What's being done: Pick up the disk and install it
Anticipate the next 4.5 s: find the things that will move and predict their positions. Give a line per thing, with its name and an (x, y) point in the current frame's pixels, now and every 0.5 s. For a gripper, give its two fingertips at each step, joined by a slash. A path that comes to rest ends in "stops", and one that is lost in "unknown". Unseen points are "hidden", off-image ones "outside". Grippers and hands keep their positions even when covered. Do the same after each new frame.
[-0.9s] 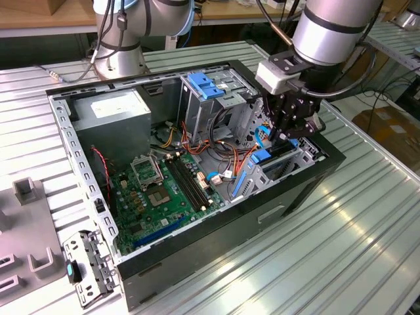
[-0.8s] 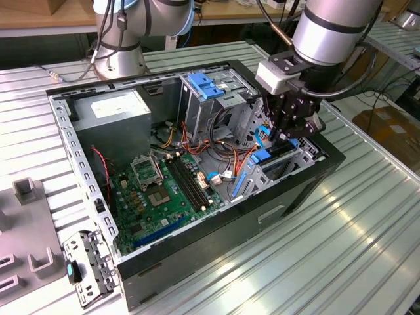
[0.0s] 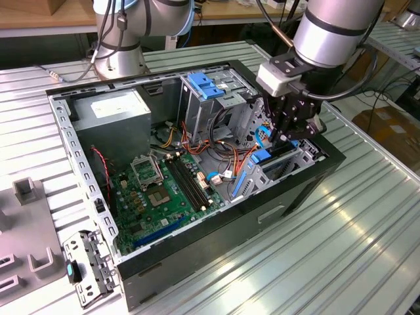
gripper: (274, 141)/(276, 143) (274, 141)/(276, 143) (275, 141)/(277, 143) (274, 142)/(276, 145) (273, 144)/(275, 146) (273, 144)/(275, 146) (275, 137)/(280, 142) (277, 133)/(282, 138) (279, 135)/(281, 137) (280, 135)/(280, 136)

